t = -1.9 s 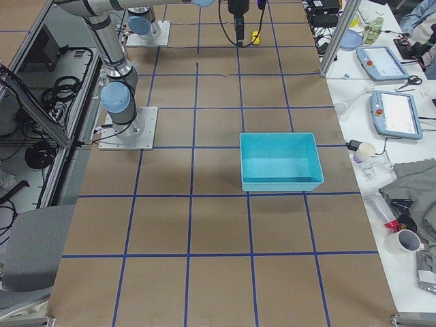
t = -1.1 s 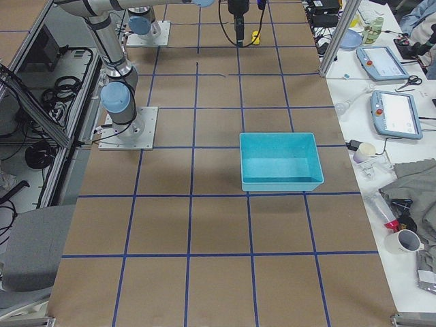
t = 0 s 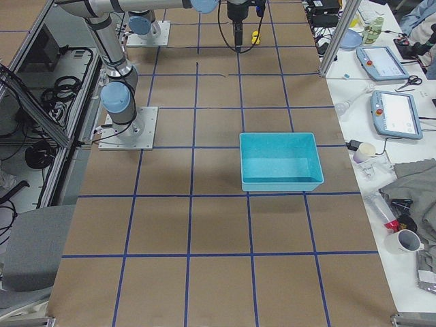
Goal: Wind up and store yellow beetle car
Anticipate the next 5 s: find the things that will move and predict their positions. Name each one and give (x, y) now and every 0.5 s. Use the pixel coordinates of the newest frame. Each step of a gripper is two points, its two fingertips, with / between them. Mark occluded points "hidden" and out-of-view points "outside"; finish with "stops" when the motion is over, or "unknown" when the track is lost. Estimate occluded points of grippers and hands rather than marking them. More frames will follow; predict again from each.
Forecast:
robot's left gripper: outside outside outside outside outside outside outside outside (245, 4)/(256, 10) (247, 15)/(260, 19) (247, 26)/(261, 29)

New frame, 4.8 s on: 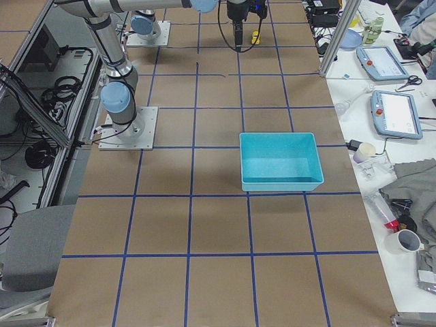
robot's left gripper: (247, 23)/(260, 26) (248, 33)/(261, 36) (250, 38)/(261, 40) (256, 38)/(262, 39) (259, 41)/(266, 41) (258, 46)/(265, 46) (257, 47)/(264, 47) (257, 46)/(264, 46) (256, 42)/(263, 42) (256, 38)/(262, 38) (254, 32)/(261, 32)

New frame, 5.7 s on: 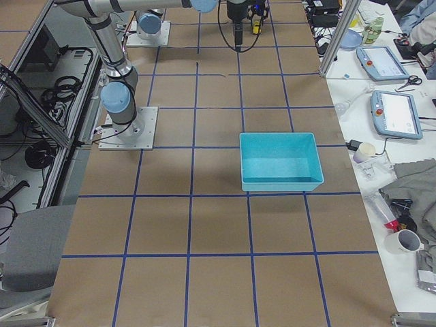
yellow beetle toy car: (257, 28) (258, 47) (259, 83) (262, 128) (261, 131) stops
robot's left gripper: (253, 28)/(262, 27) (251, 20)/(264, 20) outside/(261, 4) outside outside outside outside stops
robot's right gripper: (237, 38)/(238, 51) (237, 38)/(238, 51) (237, 37)/(238, 51) (236, 37)/(238, 51) (237, 40)/(241, 53) (241, 54)/(257, 64) (259, 92)/(278, 92) (261, 120)/(279, 116) (259, 128)/(276, 126) (253, 131)/(271, 131) (253, 135)/(264, 135)

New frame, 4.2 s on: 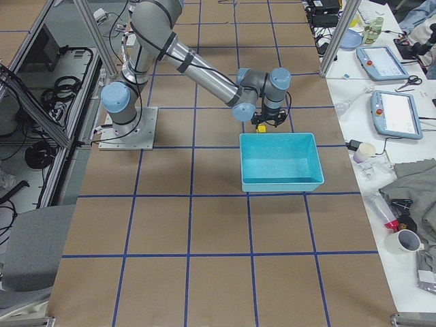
yellow beetle toy car: (261, 132) (261, 132) (261, 133) (266, 143) (271, 154) (274, 162) (274, 166) (273, 170) stops
robot's right gripper: (256, 128)/(274, 127) (252, 133)/(269, 133) (254, 134)/(263, 134) (257, 114)/(266, 115) (269, 133)/(279, 134) (267, 164)/(277, 164) (267, 169)/(277, 170) (261, 137)/(281, 141) (247, 61)/(264, 70) (229, 21)/(239, 32) (236, 30)/(242, 43)

